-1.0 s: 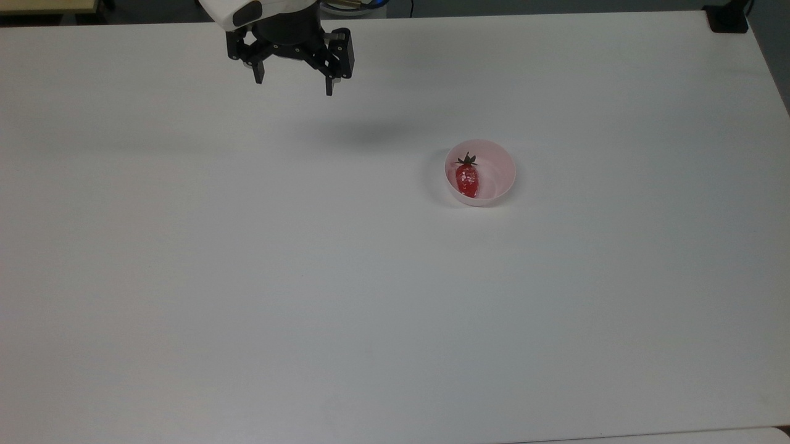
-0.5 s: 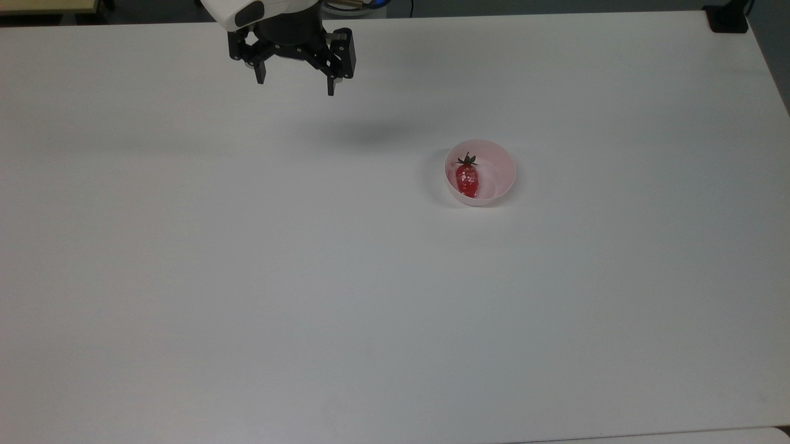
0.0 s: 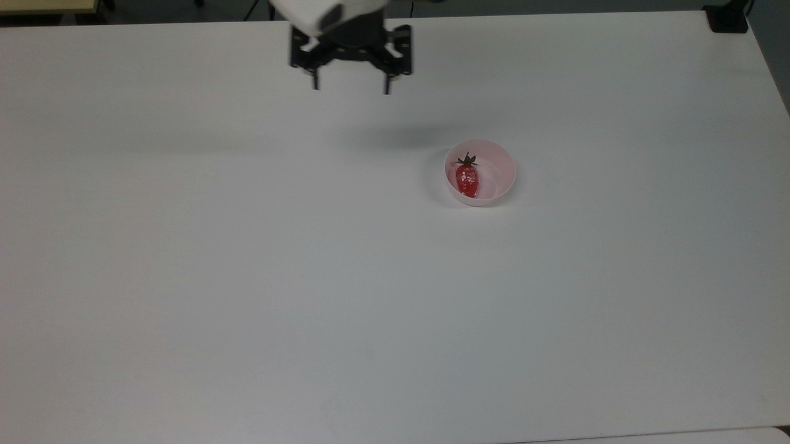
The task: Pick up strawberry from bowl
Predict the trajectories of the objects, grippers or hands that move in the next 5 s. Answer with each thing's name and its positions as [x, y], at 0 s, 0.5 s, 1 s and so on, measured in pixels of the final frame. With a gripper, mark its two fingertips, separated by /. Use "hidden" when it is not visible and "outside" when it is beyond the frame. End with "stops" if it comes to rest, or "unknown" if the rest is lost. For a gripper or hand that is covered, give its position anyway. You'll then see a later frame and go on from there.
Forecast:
red strawberry: [467, 176] [467, 176] [467, 176] [468, 177] [473, 178] [476, 180] [484, 178] [446, 193] [358, 235] [334, 253] [334, 269]
gripper: [319, 89]/[384, 92] [402, 129]/[461, 123] [449, 154]/[501, 147] [460, 177]/[502, 170] [459, 182]/[494, 176] [465, 184]/[488, 179] [471, 183]/[494, 178] [455, 184]/[481, 181] [340, 244]/[367, 245] [328, 245]/[381, 245] [309, 100]/[375, 104]

